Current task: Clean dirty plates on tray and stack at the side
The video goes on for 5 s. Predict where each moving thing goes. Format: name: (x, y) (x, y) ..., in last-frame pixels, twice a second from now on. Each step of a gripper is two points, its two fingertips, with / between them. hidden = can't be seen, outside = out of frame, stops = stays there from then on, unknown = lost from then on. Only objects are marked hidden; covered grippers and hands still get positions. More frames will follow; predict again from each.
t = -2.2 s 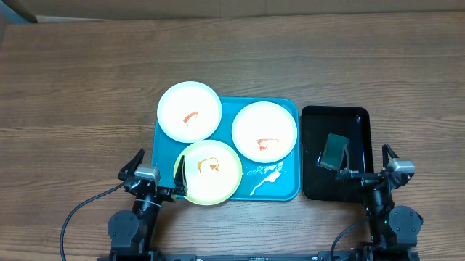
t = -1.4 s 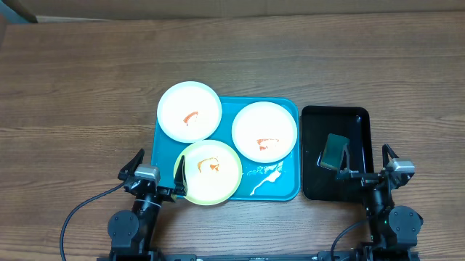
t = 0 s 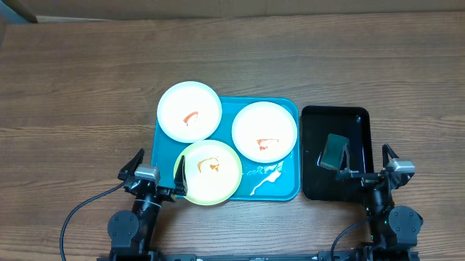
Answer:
robot's left gripper: (144, 151)/(181, 157) (145, 159)/(181, 162) (140, 165)/(178, 164) (149, 173)/(184, 168) (169, 182)/(188, 176) (172, 185)/(188, 181) (174, 181)/(186, 178) (175, 183)/(184, 181) (179, 182)/(180, 182) stops
robot's right gripper: (347, 146)/(385, 147) (345, 149)/(379, 152) (338, 151)/(371, 158) (327, 141)/(359, 152) (326, 140)/(356, 151) (326, 140)/(356, 150) (326, 140)/(356, 150) (326, 140)/(356, 150) (327, 141)/(355, 150) (326, 147)/(341, 152) (326, 154)/(341, 159)

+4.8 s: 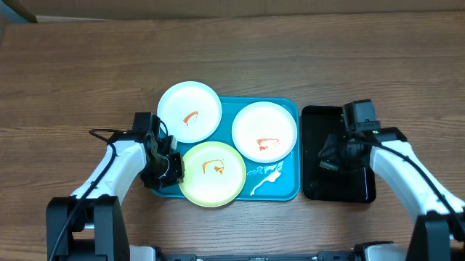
green and yellow sponge: (333, 152) (331, 154) (328, 155) (324, 143) (320, 151) (317, 135) (266, 142) (217, 155) (212, 159) (221, 160) (213, 162)
robot's right gripper: (325, 154)/(340, 159) (328, 154)/(341, 158) (334, 156)/(335, 156) (327, 141)/(327, 141) (325, 155)/(325, 155) (325, 133)/(325, 133) (269, 144)/(269, 144) (224, 159)/(224, 158) (210, 169)/(210, 169) (235, 157)/(235, 157) (221, 164)/(221, 164)

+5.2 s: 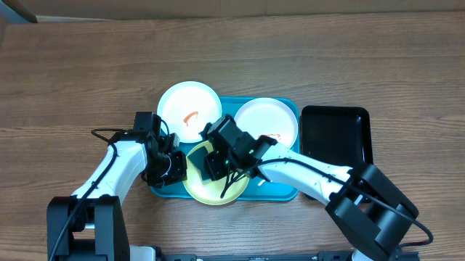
yellow plate: (216, 173) (217, 171) (219, 171) (215, 169) (202, 154) (193, 139) (202, 126) (198, 116) (169, 116) (136, 118) (130, 127)
green and yellow sponge: (203, 164) (222, 161) (236, 151) (249, 139) (301, 136) (342, 134) (341, 134) (340, 134) (335, 133) (320, 145) (327, 140)
robot's left gripper: (183, 178)/(183, 178) (184, 178)/(184, 178) (186, 177)/(186, 177) (183, 179)/(183, 179) (164, 153)/(164, 153) (163, 139)/(163, 139) (181, 121)/(181, 121) (178, 121)/(178, 121) (135, 123)/(136, 123) (107, 138)/(107, 138) (98, 144)/(98, 144)
robot's right gripper: (209, 167)/(209, 167) (235, 157)/(236, 157) (246, 151)/(246, 151) (259, 130)/(259, 130) (327, 122)/(327, 122) (346, 138)/(346, 138) (345, 137)/(345, 137) (345, 137)/(345, 137) (339, 137)/(339, 137) (325, 151)/(325, 151) (329, 139)/(329, 139)

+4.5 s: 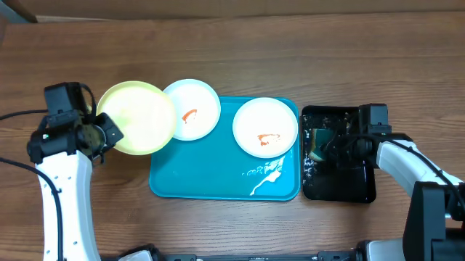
yellow plate: (136, 118) (130, 127) (110, 133) (99, 140) (106, 146) stops
white plate: (188, 109) (188, 109) (188, 109) (188, 109) (188, 109) (188, 109) (188, 109) (188, 109) (193, 118) (200, 129) (199, 138)
green and yellow sponge: (320, 145) (327, 140) (330, 144) (330, 150) stops
robot's left gripper: (107, 138)/(107, 138) (98, 144)/(98, 144) (87, 152)/(87, 152) (79, 167)/(79, 167) (83, 156)/(96, 136) (135, 103)/(158, 98) (143, 99)/(166, 96) (152, 92)/(170, 91) (167, 103)/(172, 103) (170, 132)/(170, 132) (168, 148)/(168, 148)
robot's right gripper: (325, 151)/(325, 151) (329, 139)/(329, 139) (335, 156)/(335, 156) (335, 156)/(335, 156) (334, 155)/(336, 156) (334, 156)/(336, 156) (334, 156)/(336, 157) (334, 157)/(336, 157) (334, 157)/(336, 157) (335, 157)/(335, 158) (337, 169)/(337, 169)

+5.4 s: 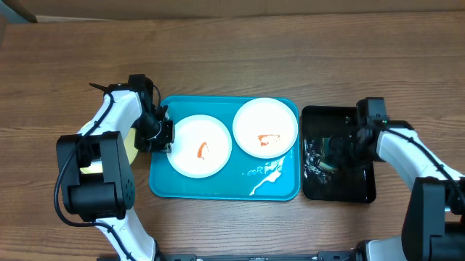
white plate: (199, 146) (201, 145) (203, 146) (207, 147) (210, 148) stops
pinkish white plate: (265, 128) (265, 128) (266, 128) (270, 128) (274, 127) stops
green and yellow sponge: (329, 154) (321, 139) (284, 131) (221, 138) (209, 152) (211, 149) (214, 144) (217, 140) (222, 137) (218, 138) (214, 149)
robot's left gripper: (168, 152)/(168, 152) (171, 150)/(171, 150) (172, 150)/(172, 150) (177, 150)/(177, 150) (180, 150)/(180, 150) stops
robot's right gripper: (333, 159)/(333, 159) (333, 160)/(333, 160) (287, 127)/(287, 127) (222, 146)/(222, 146) (216, 154)/(216, 154) (215, 153)/(215, 153) (227, 134)/(227, 134) (212, 156)/(212, 156) (229, 138)/(229, 138) (221, 144)/(221, 144) (221, 153)/(221, 153)

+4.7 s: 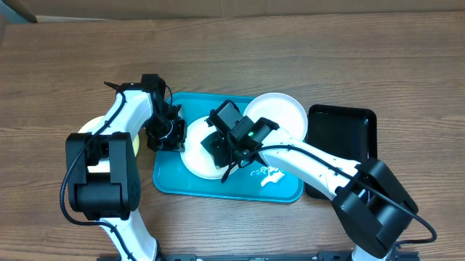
white plate: (213, 147) (213, 147) (213, 147) (213, 148) (213, 153) (214, 153) (214, 152) (214, 151) (202, 137) (188, 125) (182, 123)
green and yellow sponge: (214, 149) (214, 149) (212, 145) (210, 133) (212, 147) (214, 151) (217, 152) (243, 128) (297, 128) (326, 136) (321, 147)
robot's left gripper: (182, 151)/(182, 151) (182, 151)/(182, 151) (182, 151)/(182, 151) (182, 152)/(182, 152) (182, 153)/(182, 153) (184, 154)/(184, 154) (183, 154)/(184, 154) (184, 154)/(184, 154) (168, 135)/(168, 135) (150, 127)/(150, 127) (153, 120)/(153, 120)
robot's right gripper: (222, 152)/(222, 152) (221, 154)/(221, 154) (220, 146)/(220, 146) (218, 129)/(218, 129) (218, 153)/(218, 153) (227, 160)/(227, 160) (221, 150)/(221, 150) (240, 140)/(240, 140) (324, 119)/(324, 119) (329, 148)/(329, 148) (327, 153)/(327, 153)

